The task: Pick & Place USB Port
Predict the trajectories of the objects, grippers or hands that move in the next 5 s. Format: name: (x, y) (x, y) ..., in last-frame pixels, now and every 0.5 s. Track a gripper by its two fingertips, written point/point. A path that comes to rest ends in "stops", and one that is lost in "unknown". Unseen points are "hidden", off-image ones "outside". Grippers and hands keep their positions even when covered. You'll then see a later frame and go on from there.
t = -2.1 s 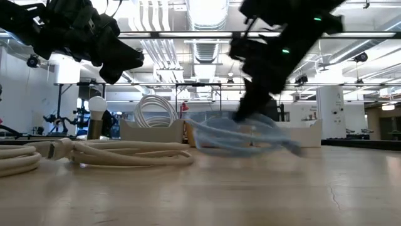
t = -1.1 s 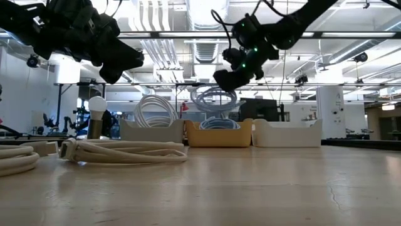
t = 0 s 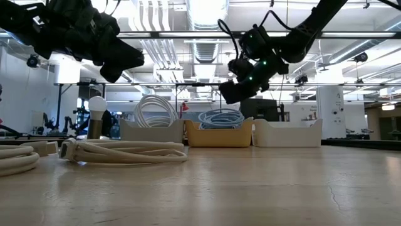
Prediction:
coiled beige cable: (123, 152) (123, 152) (123, 152) (124, 149) (155, 144) (211, 118) (270, 87) (271, 112) (278, 121) (276, 125) (276, 126)
robot's left gripper: (142, 64)/(140, 56) (141, 67)/(139, 59) (141, 72)/(140, 65) (141, 75)/(139, 69) (141, 76)/(139, 69) (141, 76)/(139, 69) (141, 76)/(139, 69) (141, 77)/(140, 70) (141, 77)/(140, 70) (141, 77)/(140, 70) (139, 62)/(134, 54)
robot's right gripper: (227, 104)/(232, 102) (204, 93)/(210, 93) (165, 98)/(173, 103) (139, 153)/(148, 152) (169, 152)/(170, 151) (244, 80)/(244, 80) (284, 79)/(285, 79) (285, 108)/(287, 107) (292, 117)/(295, 115) (283, 118)/(290, 116) (253, 87)/(261, 85)

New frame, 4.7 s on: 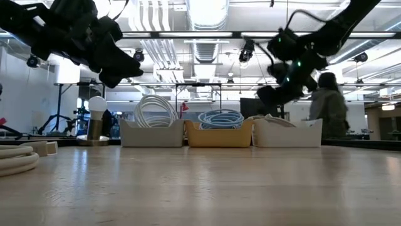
coiled beige cable: (14, 159) (14, 159) (15, 159) (16, 158) (44, 145) (90, 124) (123, 108) (134, 104) (148, 105) (192, 103) (255, 98)
robot's left gripper: (141, 75)/(139, 67) (130, 57)/(123, 49) (60, 102)/(45, 92) (22, 147)/outside (62, 147)/(57, 148) (129, 77)/(129, 80) (127, 80)/(127, 83) (133, 72)/(134, 74) stops
robot's right gripper: (273, 109)/(281, 106) (242, 81)/(249, 81) (225, 80)/(231, 81) (210, 89)/(216, 90) (171, 92)/(175, 95) (148, 90)/(154, 94) (151, 69)/(158, 74) (156, 92)/(163, 91) (161, 92)/(162, 91) (206, 77)/(207, 76) (272, 65)/(273, 64)

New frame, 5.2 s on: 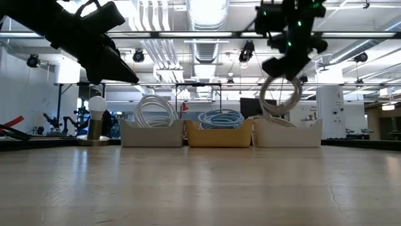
coiled beige cable: (280, 96) (278, 117) (281, 122) stops
loosely coiled beige cable: hidden hidden hidden hidden hidden hidden hidden hidden (325, 104) (283, 65) (284, 91)
robot's left gripper: (132, 72)/(135, 76) (133, 72)/(136, 77) (133, 74)/(136, 79) (133, 75)/(136, 79) (133, 75)/(136, 79) (156, 70)/(158, 68) (169, 50)/(168, 44) (168, 51)/(168, 45) (169, 54)/(169, 49) (168, 55)/(169, 51) (168, 56)/(169, 53)
robot's right gripper: (288, 78)/(290, 77) (288, 108)/(289, 107) (287, 112)/(294, 109) (280, 86)/(289, 85) (275, 65)/(278, 72) outside outside outside (343, 87)/(342, 87) (296, 35)/(296, 35) (308, 61)/(308, 61)

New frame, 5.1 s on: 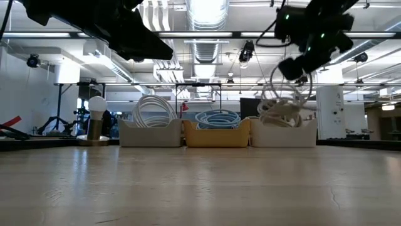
loosely coiled beige cable: (286, 99) (281, 110) (283, 113) stops
robot's left gripper: (168, 57)/(169, 53) (168, 57)/(169, 53) (168, 57)/(169, 54) (152, 30)/(152, 25) (120, 30)/(120, 25) (103, 41)/(102, 36) (99, 51)/(98, 47) (99, 61)/(98, 58) stops
robot's right gripper: (307, 70)/(307, 70) (292, 96)/(293, 95) (285, 88)/(290, 84) (273, 57)/(278, 58) (283, 38)/(281, 44) (300, 48)/(296, 55) (310, 49)/(305, 56) (313, 55)/(307, 61) stops

